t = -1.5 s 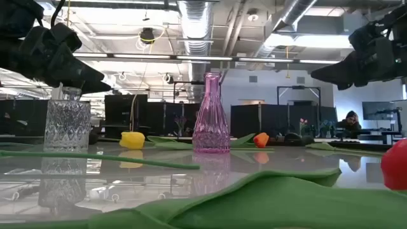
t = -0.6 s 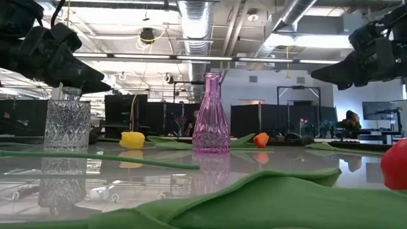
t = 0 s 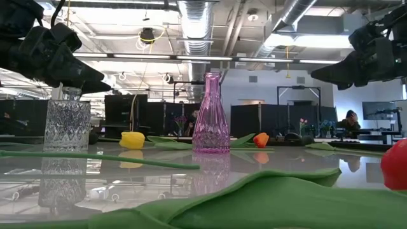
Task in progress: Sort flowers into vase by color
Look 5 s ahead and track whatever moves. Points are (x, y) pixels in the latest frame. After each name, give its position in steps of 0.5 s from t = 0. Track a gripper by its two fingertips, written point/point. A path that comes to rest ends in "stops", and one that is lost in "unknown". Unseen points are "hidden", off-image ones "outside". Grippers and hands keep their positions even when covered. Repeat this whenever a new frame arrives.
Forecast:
dark purple tulip: (332, 148) (332, 148) (332, 148) (332, 148) (332, 148) (332, 148) (332, 148) (332, 148) (332, 148) (328, 143) (317, 127)
robot's left gripper: (109, 88)/(102, 79) (108, 88)/(102, 78) (108, 90)/(105, 76) (113, 76)/(116, 64) outside (131, 31)/(127, 20) (135, 55)/(134, 49) (135, 55)/(133, 50) (134, 61)/(131, 55) (132, 66)/(130, 60) (132, 67)/(130, 62)
robot's right gripper: (312, 77)/(311, 77) (312, 76)/(311, 77) (310, 71)/(310, 72) (311, 68)/(310, 70) (305, 56)/(304, 58) (293, 65)/(293, 66) (314, 104)/(316, 105) (326, 129)/(332, 129) (326, 144)/(335, 143) (330, 153)/(332, 153) (297, 107)/(297, 107)

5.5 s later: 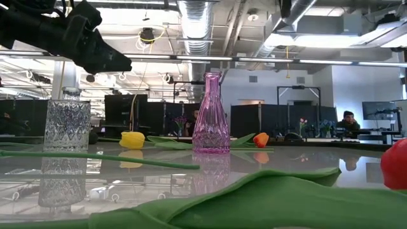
pink glass vase: (211, 117) (211, 117) (211, 117) (204, 116) stops
dark purple tulip: hidden (225, 22) (220, 16) (215, 16) (216, 16) (215, 18) (213, 35) (215, 41) stops
robot's left gripper: (131, 67)/(131, 63) (131, 68)/(132, 60) (131, 68)/(132, 60) (131, 69)/(131, 62) (131, 70)/(131, 62) (131, 70)/(131, 62) (131, 69)/(131, 61) (131, 69)/(131, 61) (131, 70)/(131, 62) (130, 71)/(130, 64) (125, 81)/(129, 81)
robot's right gripper: outside outside outside outside outside (228, 1)/(228, 2) (215, 33)/(216, 34) (231, 30)/(232, 36) (308, 62)/(309, 76) (361, 69)/(377, 82) (321, 81)/(331, 90)

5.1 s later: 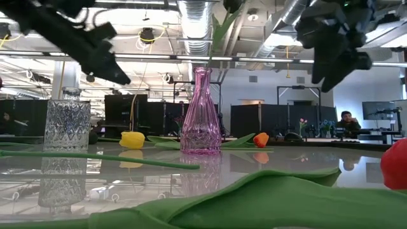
dark purple tulip: (118, 139) (118, 139) (118, 139) (122, 137) (138, 115) (159, 68) (175, 18) (192, 3) hidden hidden hidden
robot's left gripper: (126, 84)/(130, 84) (129, 117)/(132, 120) (120, 140)/(120, 143) (115, 144)/(115, 144) (139, 114)/(139, 114) (167, 46)/(167, 46) outside outside outside outside outside
robot's right gripper: (314, 82)/(323, 91) (305, 81)/(311, 89) (306, 83)/(306, 88) (306, 83)/(305, 88) (313, 79)/(310, 85) (283, 39)/(274, 37) (256, 5)/outside outside outside outside outside

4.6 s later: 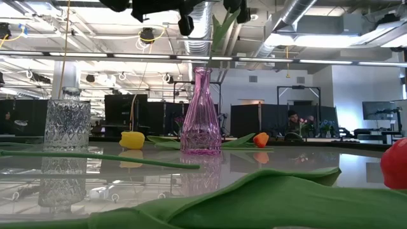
dark purple tulip: hidden hidden hidden hidden (206, 23) (207, 25) (207, 32) (208, 38) stops
robot's left gripper: outside (195, 4)/outside (178, 18)/(176, 11) (166, 15)/(165, 8) (166, 15)/(165, 7) (166, 15)/(165, 7) (166, 18)/(164, 10) (166, 18)/(164, 10) (166, 17)/(164, 9) (162, 35)/(160, 28) (162, 36)/(159, 30)
robot's right gripper: outside outside (276, 4)/(276, 5) outside outside outside outside outside/(214, 8) outside (313, 8)/(315, 26) outside

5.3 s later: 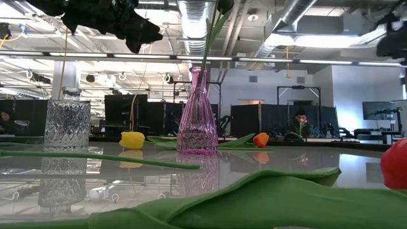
dusky pink tulip: hidden hidden hidden (332, 84) (313, 46) (279, 32) (242, 25) (205, 19) (199, 22) (196, 25) (199, 29)
robot's right gripper: outside outside outside (331, 90)/(331, 90) (287, 7)/(287, 7) outside outside outside outside outside outside

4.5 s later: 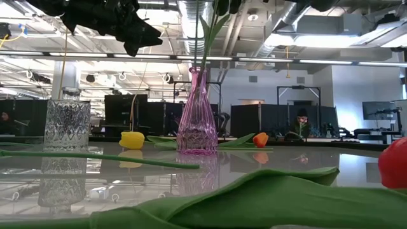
dusky pink tulip: (196, 25) (199, 29) (201, 32) (199, 37) (197, 42) stops
dusky pink tulip: (13, 144) (13, 144) (13, 144) (13, 144) (13, 144) (13, 144) (13, 144) (13, 144) (13, 144) (15, 136) (34, 87)
robot's left gripper: (162, 41)/(160, 35) (161, 43)/(160, 36) (161, 42)/(160, 36) (157, 49)/(155, 42) (140, 62)/(138, 52) (64, 61)/(61, 46) outside outside outside outside (53, 82)/(53, 82)
robot's right gripper: outside outside outside outside outside/(284, 12) (307, 15)/(294, 33) (301, 15)/(286, 31) (299, 14)/(284, 30) (298, 13)/(284, 29) stops

